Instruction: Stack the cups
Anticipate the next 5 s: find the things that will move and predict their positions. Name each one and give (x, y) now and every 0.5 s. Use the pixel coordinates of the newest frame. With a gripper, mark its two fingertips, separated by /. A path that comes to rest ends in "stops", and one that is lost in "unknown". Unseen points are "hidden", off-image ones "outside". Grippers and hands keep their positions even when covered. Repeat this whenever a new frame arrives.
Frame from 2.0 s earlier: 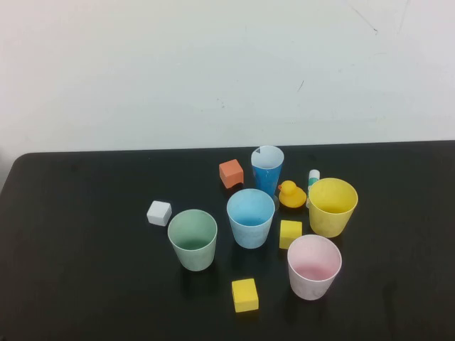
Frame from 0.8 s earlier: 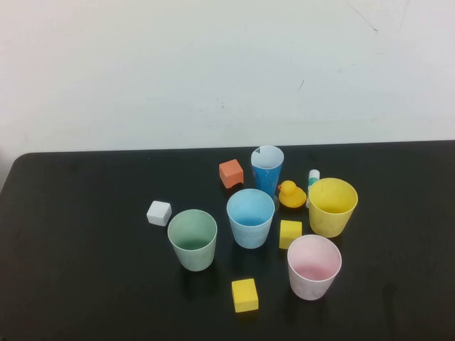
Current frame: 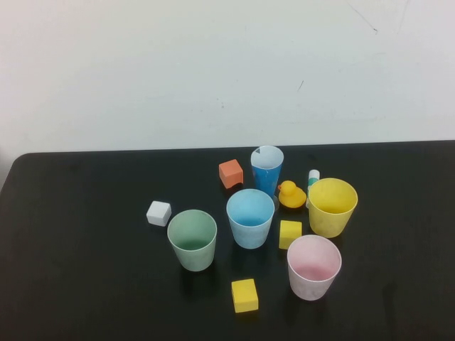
green cup: (193, 240) (193, 240) (193, 240) (193, 240) (192, 245) (205, 216) (229, 179) (239, 198) (244, 205) (250, 212) (250, 212)
robot's left gripper: outside outside (102, 209)/(102, 209) (184, 211)/(211, 223) (186, 233)/(203, 242) (195, 225)/(196, 225) (244, 177)/(244, 177) (239, 176)/(253, 182) (269, 149)/(271, 150) (159, 20)/(159, 21) (3, 120)/(4, 121)
robot's right gripper: outside outside outside outside outside outside outside outside outside outside (377, 172)/(380, 170)

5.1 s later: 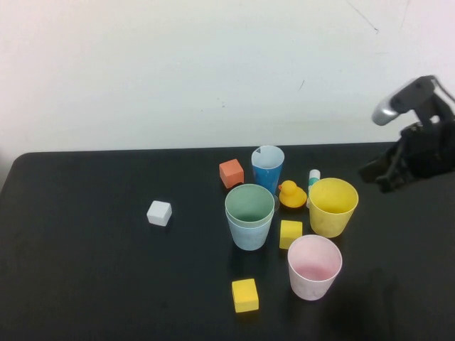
yellow cup: (333, 207) (333, 201) (334, 190) (329, 241) (319, 254) (310, 258) (295, 235) (274, 195) (257, 198) (250, 202) (246, 200)
pink cup: (314, 267) (314, 267) (314, 267) (314, 267) (317, 268) (303, 272) (287, 247) (268, 206) (256, 207) (250, 209) (246, 208)
robot's right gripper: (363, 174)/(371, 168) (332, 198)/(347, 189) (336, 180)/(337, 179) (330, 223)/(331, 222) (314, 242)/(320, 235) (312, 272)/(318, 264) (278, 172)/(279, 170) (261, 171)/(262, 170) (262, 168)/(268, 158) (336, 8)/(337, 7) outside

